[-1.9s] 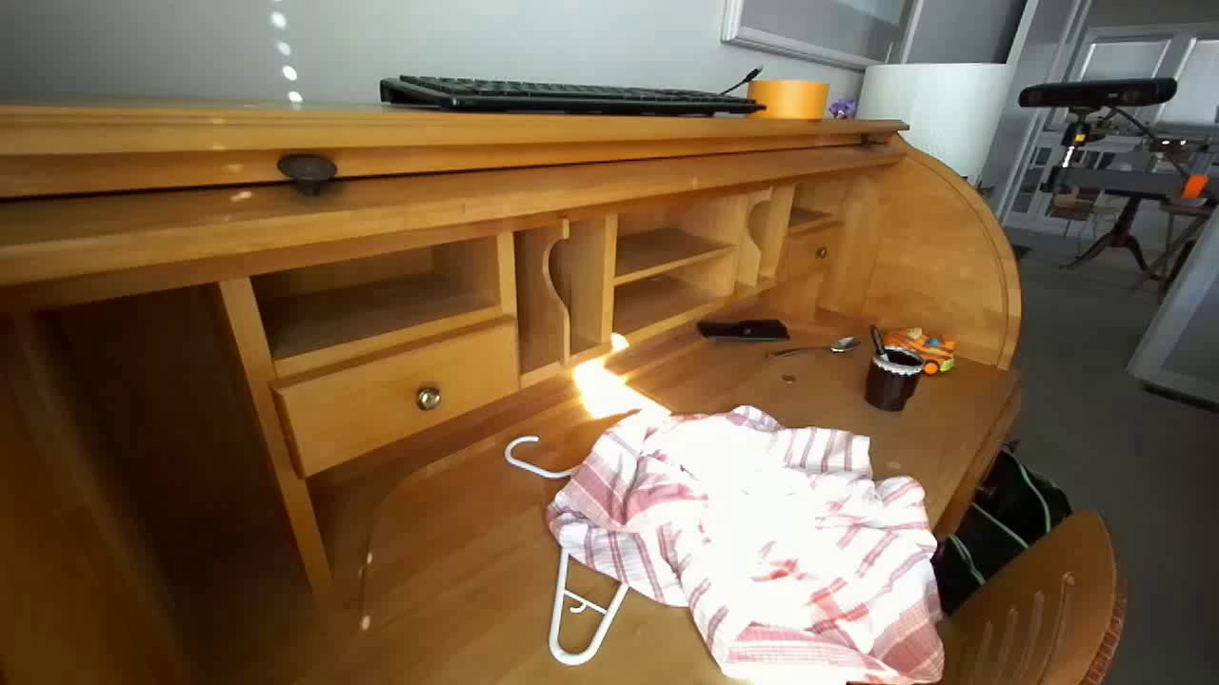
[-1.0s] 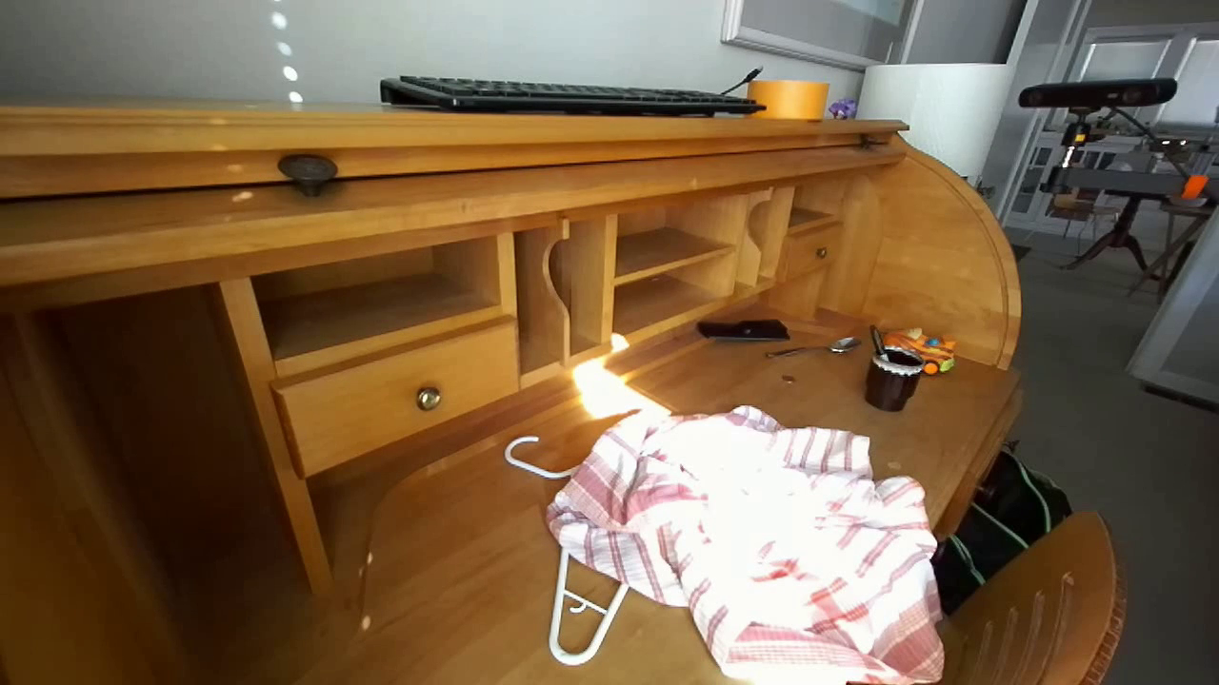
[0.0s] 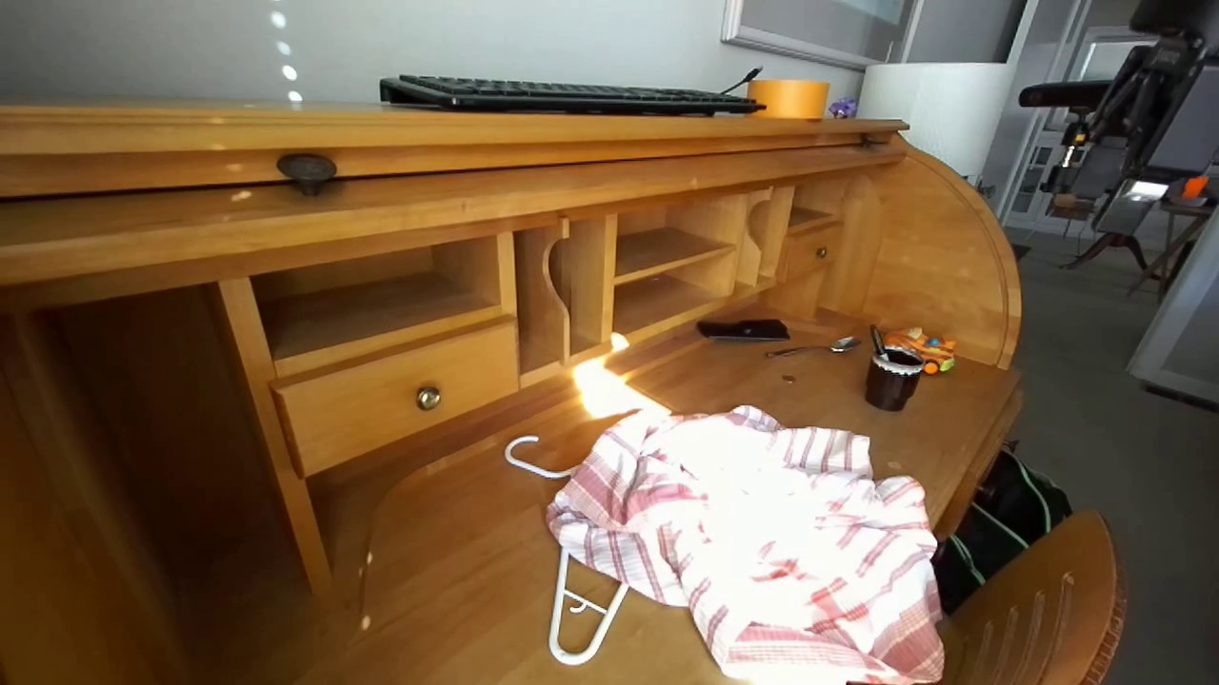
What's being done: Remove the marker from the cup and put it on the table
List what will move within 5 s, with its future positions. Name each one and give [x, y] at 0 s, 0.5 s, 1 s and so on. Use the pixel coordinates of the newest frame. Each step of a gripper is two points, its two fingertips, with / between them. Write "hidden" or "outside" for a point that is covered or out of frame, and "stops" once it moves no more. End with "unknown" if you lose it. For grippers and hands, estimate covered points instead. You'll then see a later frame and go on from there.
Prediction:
gripper: [1082, 196]/[1107, 231] [1060, 170]/[1056, 207] [1028, 195]/[1015, 228] [1016, 240]/[999, 268] [1011, 240]/[993, 267] [1011, 248]/[996, 274] [978, 273]/[975, 295] [935, 286]/[928, 311] [910, 301]/[891, 325] [906, 308]/[879, 327] [901, 314]/[872, 331]

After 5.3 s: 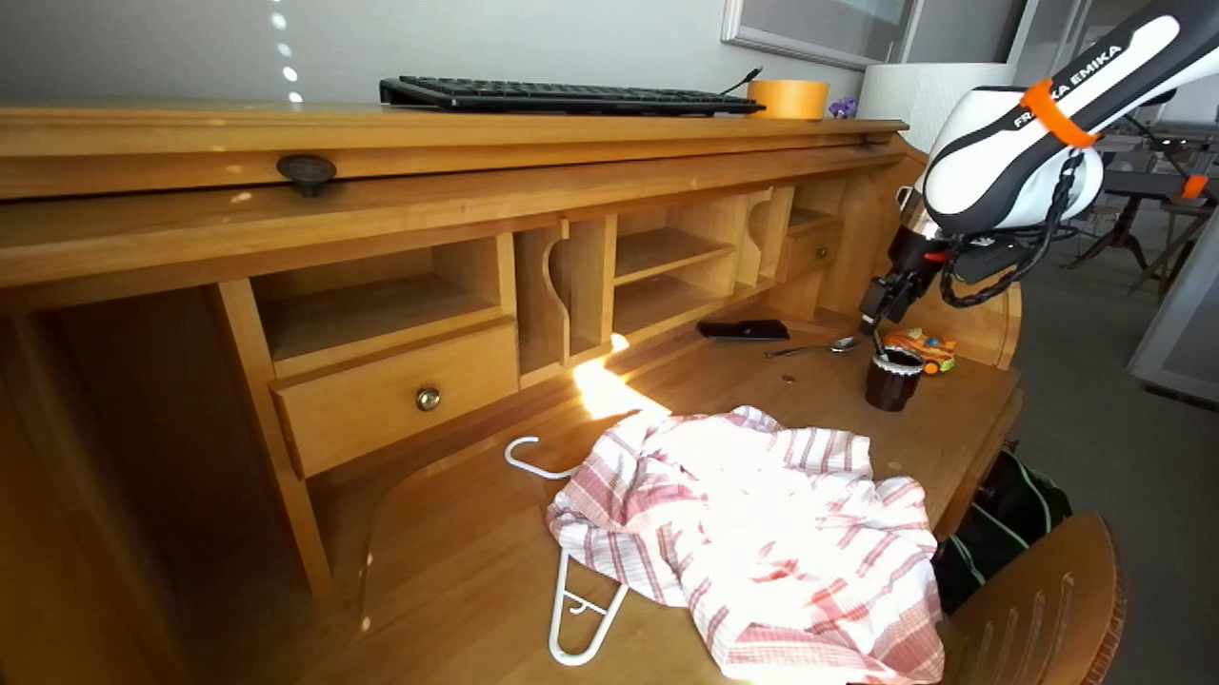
marker with black cap: [886, 363] [886, 363] [886, 363] [883, 352] [890, 320] [893, 298] [903, 346] [919, 397] [922, 427] [918, 435] [913, 437]
gripper: [893, 320]/[867, 334] [883, 322]/[861, 333] [876, 331]/[863, 338] [867, 323]/[863, 325] [876, 287]/[872, 288] [879, 246]/[876, 247] [869, 306]/[868, 308] [882, 373]/[884, 378] [886, 410]/[888, 416] [868, 424]/[868, 430] [860, 407]/[858, 411]

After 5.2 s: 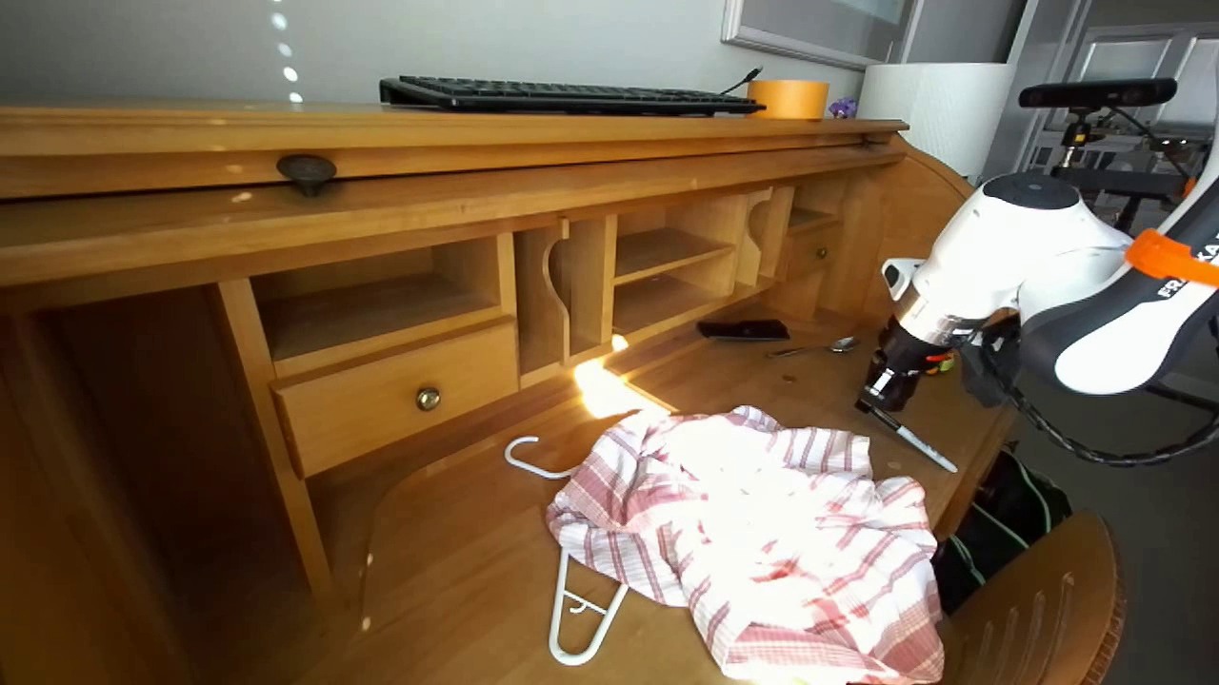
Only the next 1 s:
gripper: [863, 405]/[860, 409] [864, 392]/[850, 406] [950, 323]/[925, 359]

